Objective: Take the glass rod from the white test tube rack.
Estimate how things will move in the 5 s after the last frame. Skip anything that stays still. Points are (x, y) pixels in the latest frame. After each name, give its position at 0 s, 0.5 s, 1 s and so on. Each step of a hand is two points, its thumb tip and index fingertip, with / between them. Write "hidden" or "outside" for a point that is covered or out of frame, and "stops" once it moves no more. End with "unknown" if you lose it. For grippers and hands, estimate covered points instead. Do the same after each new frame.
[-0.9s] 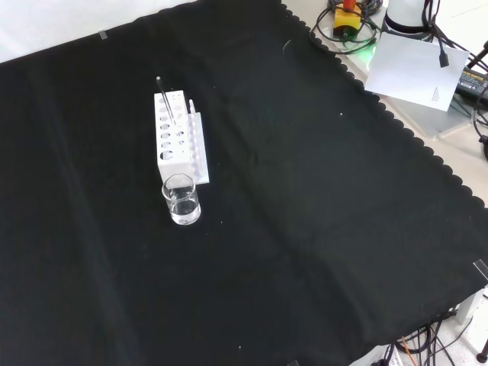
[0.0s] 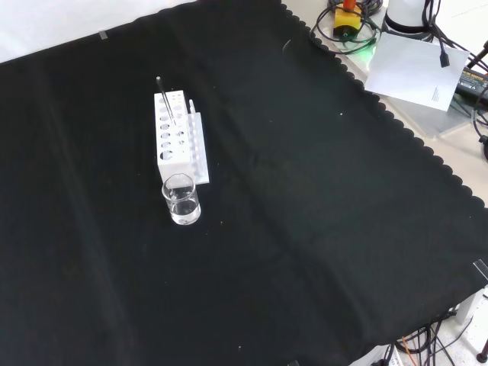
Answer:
white robot hand: outside outside outside outside outside (186, 41)/(120, 26) (184, 55)/(119, 41) (182, 65)/(121, 54) (179, 73)/(122, 66) (176, 81)/(124, 78) (177, 87)/(131, 88)

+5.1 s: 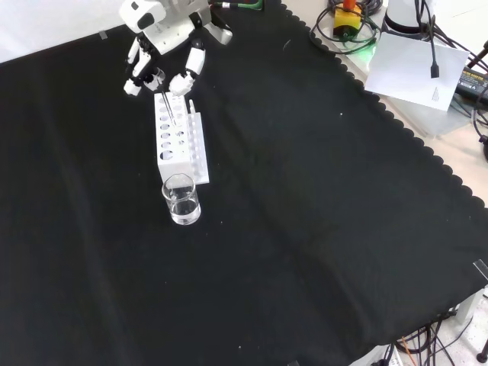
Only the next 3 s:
clear glass rod: (171, 115) (171, 115) (169, 116) (169, 109) (170, 91) (173, 71) (176, 56)
white robot hand: (177, 88)/(132, 90) (170, 87)/(148, 92) (166, 91)/(152, 92) (169, 78)/(154, 80) (172, 54)/(156, 55) (179, 30)/(164, 30) (185, 11)/(170, 10)

